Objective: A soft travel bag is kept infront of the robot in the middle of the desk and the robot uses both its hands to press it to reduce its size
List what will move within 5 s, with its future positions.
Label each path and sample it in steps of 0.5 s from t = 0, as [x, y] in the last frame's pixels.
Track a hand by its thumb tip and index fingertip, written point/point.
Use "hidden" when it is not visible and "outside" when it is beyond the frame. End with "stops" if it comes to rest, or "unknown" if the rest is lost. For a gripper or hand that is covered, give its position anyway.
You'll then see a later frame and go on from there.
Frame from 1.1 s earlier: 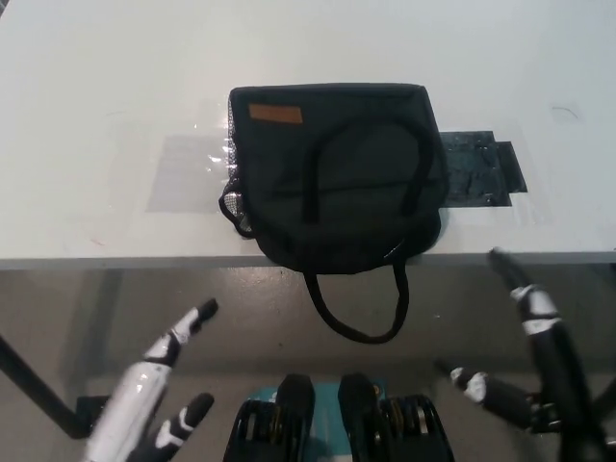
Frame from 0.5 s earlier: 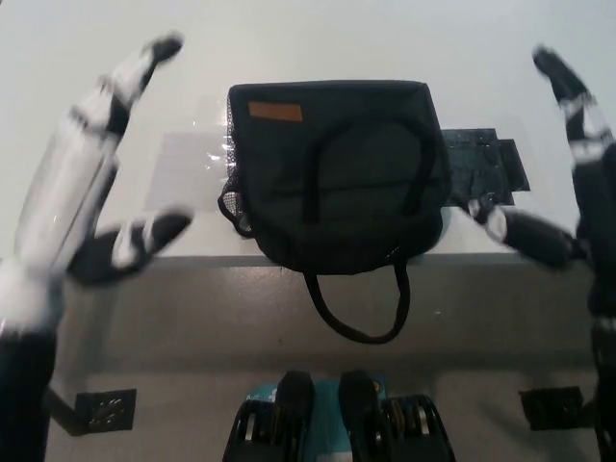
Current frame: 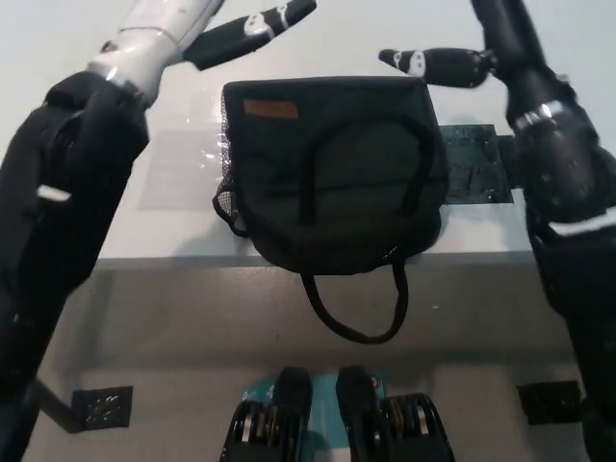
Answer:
black soft travel bag: [337, 178] [337, 178] [337, 178] [337, 180] [338, 189] [335, 206] [336, 214] [336, 218] [335, 199] [340, 178] [340, 176]
left robot hand: [313, 3]/[279, 0] [315, 45]/[276, 5] [336, 74]/[291, 23] [361, 92]/[316, 36] [361, 163]/[316, 106] [351, 201]/[310, 144] [350, 209]/[311, 152] [351, 207]/[312, 152] [344, 156]/[304, 108] [333, 10]/[279, 0] outside
right robot hand: [381, 56]/[448, 0] [342, 90]/[383, 3] [342, 118]/[369, 12] [333, 119]/[367, 11] [330, 166]/[369, 65] [323, 205]/[364, 118] [327, 218]/[363, 136] [336, 227]/[346, 154] [332, 176]/[362, 105] [362, 63]/[405, 0] outside

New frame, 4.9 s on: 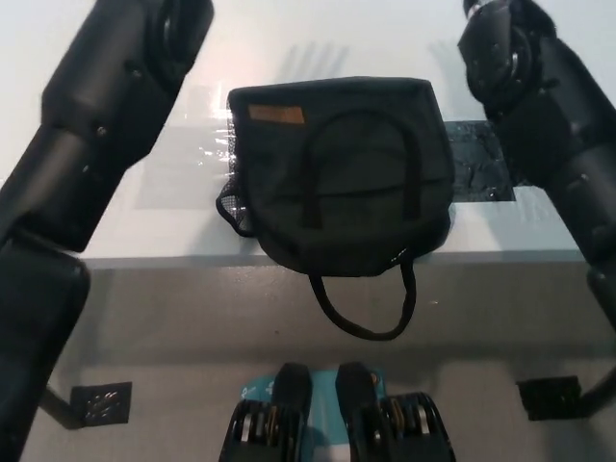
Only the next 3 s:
left robot hand: outside [325, 29]/[274, 0] [248, 226]/[217, 159] [96, 368]/[73, 278] [165, 417]/[177, 339] [145, 443]/[189, 316] [148, 409]/[187, 306]
right robot hand: outside [391, 48]/[457, 0] [443, 199]/[500, 77] [524, 337]/[614, 205] [470, 424]/[552, 309] [428, 389]/[489, 298] [430, 376]/[494, 288]

